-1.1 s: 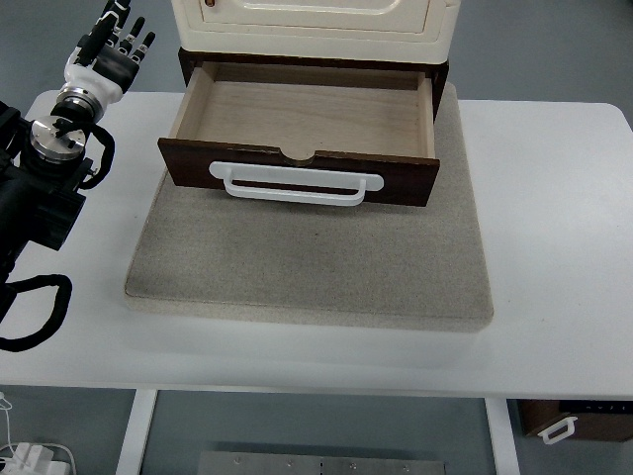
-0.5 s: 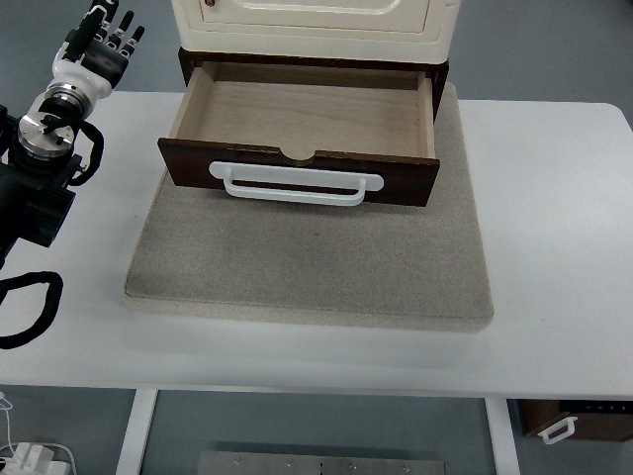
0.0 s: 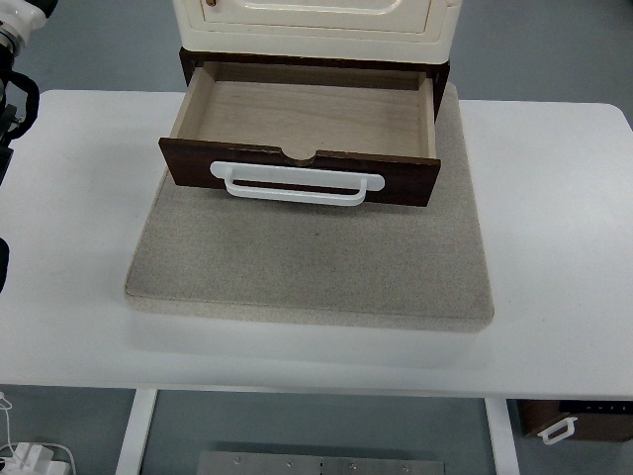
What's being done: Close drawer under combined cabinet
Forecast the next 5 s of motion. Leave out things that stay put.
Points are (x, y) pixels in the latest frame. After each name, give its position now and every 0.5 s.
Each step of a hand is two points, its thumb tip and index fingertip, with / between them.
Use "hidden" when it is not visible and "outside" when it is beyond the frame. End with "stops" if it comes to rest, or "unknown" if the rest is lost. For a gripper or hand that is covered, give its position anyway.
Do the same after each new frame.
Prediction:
dark wooden drawer with white handle: (302, 134) (302, 134) (302, 134) (302, 134) (302, 134) (302, 134) (303, 130) (306, 123) (308, 114) (310, 105) (311, 99)
black and white robot hand: outside outside outside (382, 88)/(433, 0) (364, 244)/(460, 126) (324, 323)/(409, 257) (310, 305)/(377, 248) (312, 282)/(372, 226) (308, 249)/(362, 192) (302, 223)/(349, 166) (296, 202)/(339, 146)

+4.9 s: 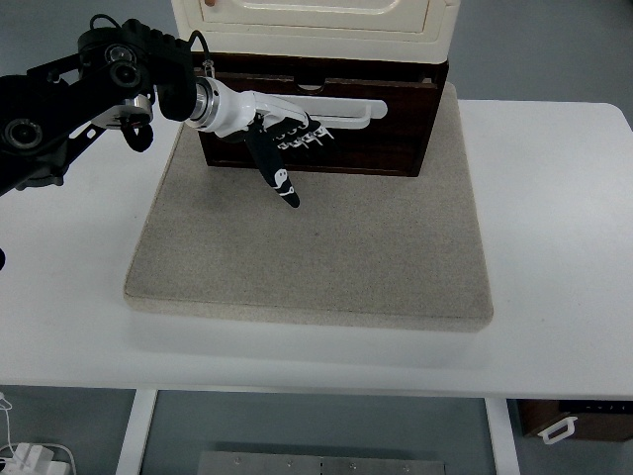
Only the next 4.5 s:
black and white robot hand: (297, 206)/(340, 149) (293, 193)/(334, 138) (292, 188)/(332, 132) (302, 190)/(344, 132) outside outside outside outside outside (87, 0)/(104, 0)

